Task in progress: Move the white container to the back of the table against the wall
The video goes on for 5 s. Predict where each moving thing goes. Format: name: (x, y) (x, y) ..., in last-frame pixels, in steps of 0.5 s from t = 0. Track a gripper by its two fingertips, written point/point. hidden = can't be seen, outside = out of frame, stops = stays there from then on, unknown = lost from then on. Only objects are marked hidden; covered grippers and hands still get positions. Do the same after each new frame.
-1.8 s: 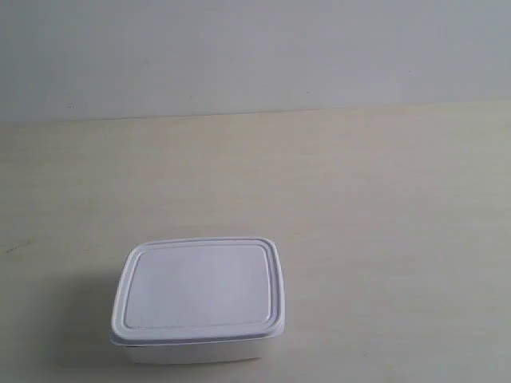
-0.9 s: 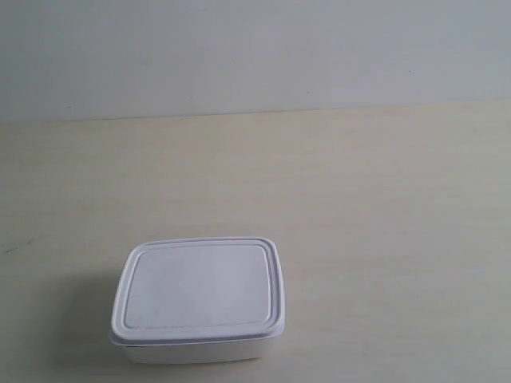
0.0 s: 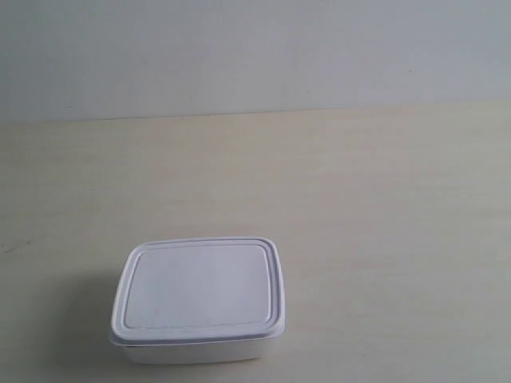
white lidded container: (198, 299) (198, 299) (198, 299) (198, 299) (198, 299) (198, 299) (198, 299) (198, 299) (199, 295) (200, 288) (204, 276)
robot's left gripper: outside outside outside outside outside (35, 319)/(35, 319) (102, 348)/(103, 348) (142, 376)/(142, 376) (150, 359)/(151, 359) (152, 359)/(153, 359) (164, 332)/(164, 332)
robot's right gripper: outside outside outside (495, 282)/(495, 281) (396, 314)/(397, 314) (329, 326)/(330, 325) (299, 332)/(299, 331) (279, 347)/(280, 347) (253, 327)/(253, 326) (249, 352)/(249, 352) (242, 331)/(242, 331)

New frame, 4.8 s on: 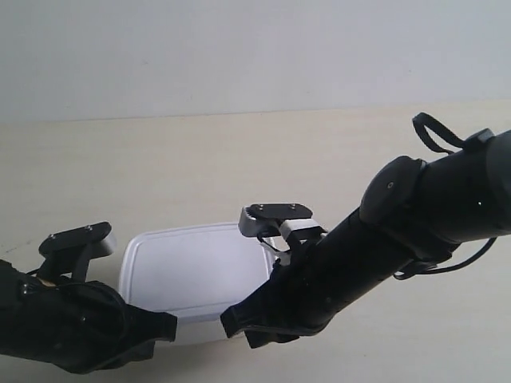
white lidded container: (201, 283) (208, 264) (215, 245) (216, 228) (219, 209) (225, 192) (230, 181) (231, 173) (232, 158) (233, 147) (235, 139)
robot's left gripper: (155, 349)/(155, 349) (169, 323)/(170, 323) (180, 295)/(181, 295) (172, 272)/(173, 272) (172, 253)/(172, 253) (179, 235)/(179, 235) (190, 225)/(191, 225) (199, 210)/(200, 210) (195, 195)/(195, 195) (195, 165)/(195, 165) (192, 162)/(192, 162)
robot's right gripper: (247, 341)/(248, 341) (243, 321)/(244, 321) (251, 298)/(252, 298) (229, 269)/(229, 269) (236, 248)/(237, 248) (241, 230)/(241, 230) (232, 225)/(233, 225) (253, 215)/(253, 215) (271, 180)/(271, 180) (257, 165)/(257, 165) (266, 169)/(267, 169)

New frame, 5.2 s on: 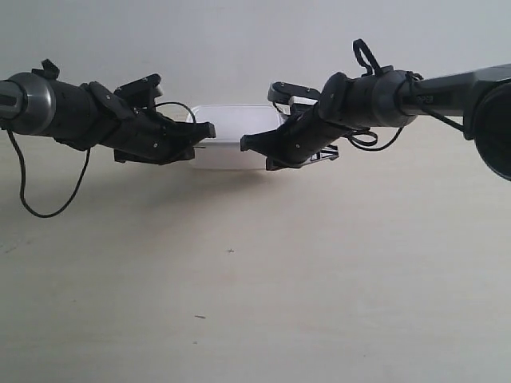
white lidded container: (237, 136) (241, 131) (244, 128) (246, 124) (248, 120) (251, 118) stops
robot's left gripper: (195, 154)/(195, 154) (201, 153)/(201, 153) (203, 161)/(203, 161) (216, 153)/(216, 152) (219, 135)/(219, 135) (212, 131)/(212, 131) (219, 134)/(219, 134) (222, 132)/(223, 132) stops
robot's right gripper: (266, 166)/(267, 166) (266, 147)/(267, 147) (266, 149)/(267, 149) (265, 149)/(266, 149) (265, 149)/(266, 149) (266, 141)/(266, 141) (266, 135)/(266, 134) (267, 142)/(268, 142) (286, 146)/(287, 146) (277, 131)/(277, 131) (269, 135)/(269, 135)

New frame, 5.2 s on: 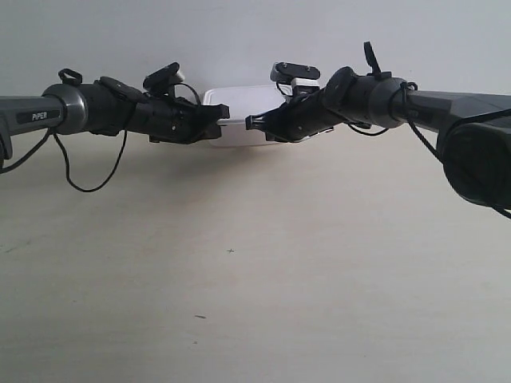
robot's left gripper: (222, 131)/(222, 131) (218, 132)/(219, 132) (203, 134)/(204, 134) (200, 143)/(200, 142) (185, 160)/(186, 160) (194, 207)/(194, 207) (152, 201)/(152, 201) (76, 290)/(77, 290) (85, 315)/(86, 315) (80, 313)/(81, 313) (24, 294)/(25, 294)
robot's right gripper: (269, 135)/(269, 135) (269, 136)/(270, 136) (269, 132)/(269, 132) (267, 145)/(267, 145) (299, 154)/(299, 154) (355, 140)/(356, 140) (426, 104)/(427, 104) (485, 217)/(486, 216) (486, 275)/(486, 275) (488, 275)/(488, 274) outside

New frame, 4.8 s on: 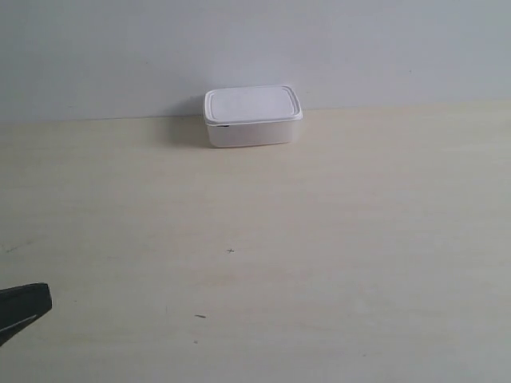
robot's left gripper: (50, 296)/(51, 296) outside outside outside outside outside outside outside outside outside outside
robot's right gripper: outside outside outside (494, 351)/(495, 351) (503, 330)/(504, 330) (509, 318)/(509, 318) outside outside outside outside outside

